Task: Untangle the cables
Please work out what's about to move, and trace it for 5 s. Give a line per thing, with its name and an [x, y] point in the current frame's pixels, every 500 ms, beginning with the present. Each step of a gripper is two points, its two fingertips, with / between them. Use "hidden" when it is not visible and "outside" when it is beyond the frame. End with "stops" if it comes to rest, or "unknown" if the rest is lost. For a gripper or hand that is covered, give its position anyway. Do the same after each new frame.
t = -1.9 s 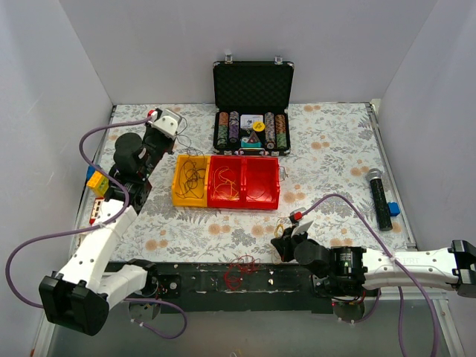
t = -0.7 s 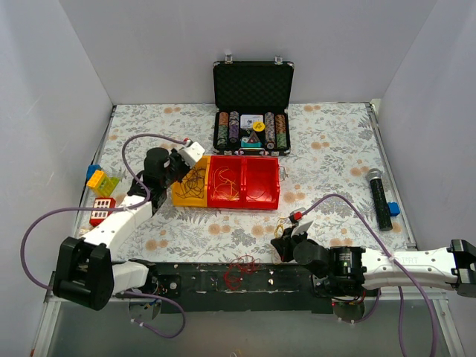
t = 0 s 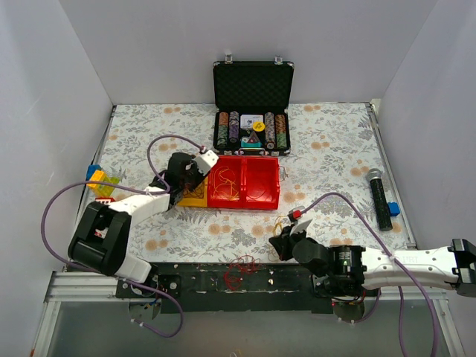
yellow cable: [279, 234] [274, 231] [259, 227] [251, 234] [254, 234] [263, 236] [263, 245] [255, 253] [251, 256] [250, 256] [248, 255]
yellow cable: [277, 242] [274, 239] [261, 237] [252, 246] [253, 247] [262, 248] [263, 255] [256, 259] [254, 261] stops
robot's left gripper: [191, 171]/[198, 177] [190, 153]/[207, 178] [244, 199]/[244, 227] [252, 209]/[250, 225] [251, 223]/[250, 224] [252, 200]/[252, 202] [249, 204]/[249, 225] [253, 215]/[247, 242] [250, 217]/[242, 241] [249, 213]/[245, 231] [250, 226]/[247, 237]
robot's right gripper: [271, 238]/[271, 238] [266, 235]/[266, 235] [250, 232]/[250, 232] [243, 241]/[243, 241] [243, 239]/[243, 239] [257, 244]/[259, 243] [253, 251]/[254, 250] [244, 256]/[245, 256] [244, 258]/[244, 258] stops

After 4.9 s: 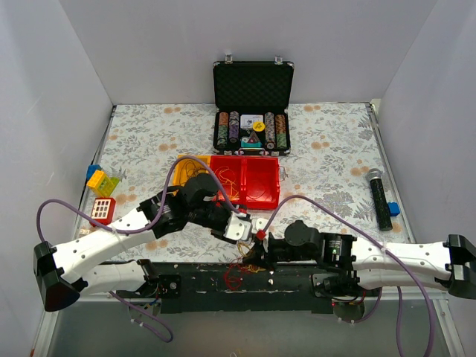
yellow cable: [248, 257] [248, 250] [257, 227] [260, 225] [266, 223] [265, 184] [259, 167] [243, 173] [232, 179] stops
yellow cable: [252, 261] [251, 257] [260, 238] [263, 234] [272, 237] [271, 237] [273, 237] [281, 227] [285, 218] [284, 215] [268, 208]
robot's left gripper: [251, 223]/[246, 237] [250, 228]/[249, 230] [256, 199]/[256, 201] [256, 202]/[256, 204] [263, 195]/[263, 197] [262, 158]/[262, 161] [249, 133]/[250, 136] [227, 154]/[228, 155] [225, 166]/[226, 167] [217, 152]/[233, 174] [249, 179]/[253, 214]
robot's right gripper: [242, 260]/[242, 260] [240, 254]/[240, 253] [255, 249]/[266, 230] [251, 219]/[268, 199] [247, 212]/[261, 198] [257, 220]/[257, 220] [262, 230]/[262, 230] [274, 215]/[274, 215] [279, 204]/[279, 204] [276, 203]/[276, 203] [263, 192]/[263, 192]

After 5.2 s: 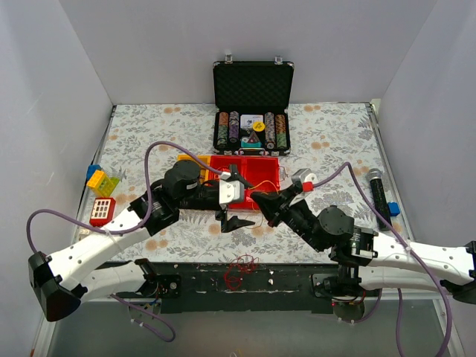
yellow cable: [261, 205] [256, 205] [246, 192] [232, 166] [230, 172] [232, 177] stops
red cable: [240, 271] [240, 271] [240, 271] [240, 271] [240, 271] [240, 271] [240, 271] [240, 272] [241, 267] [248, 240] [269, 199]
robot's left gripper: [255, 189]/[256, 224] [256, 207]/[256, 211] [243, 181]/[244, 183] [228, 161]/[230, 162] [217, 173]/[218, 174] [213, 173]/[224, 177] [218, 154]/[232, 167] [231, 204]/[232, 235] [226, 190]/[232, 220] [205, 142]/[229, 164] [195, 125]/[223, 140]
robot's right gripper: [252, 193]/[252, 193] [241, 193]/[241, 193] [269, 202]/[283, 190] [278, 219]/[291, 213] [281, 222]/[293, 216] [280, 222]/[294, 216] [266, 235]/[282, 225] [254, 261]/[266, 249] [257, 260]/[257, 260] [266, 201]/[266, 201] [286, 164]/[286, 164]

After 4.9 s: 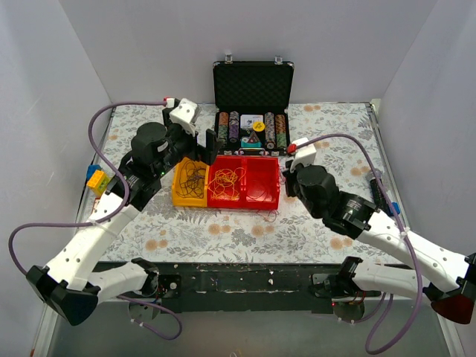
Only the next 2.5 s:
red cable: [269, 202] [270, 177] [260, 188] [258, 194] stops
robot's left gripper: [196, 126]/[224, 141] [193, 125]/[221, 138] [190, 125]/[219, 137] [184, 133]/[211, 140] [174, 137]/[202, 141] [166, 139]/[195, 141]
robot's right gripper: [285, 171]/[285, 171] [283, 139]/[283, 139] [273, 168]/[273, 168] [263, 188]/[263, 188] [253, 174]/[274, 168] [261, 173]/[282, 164]

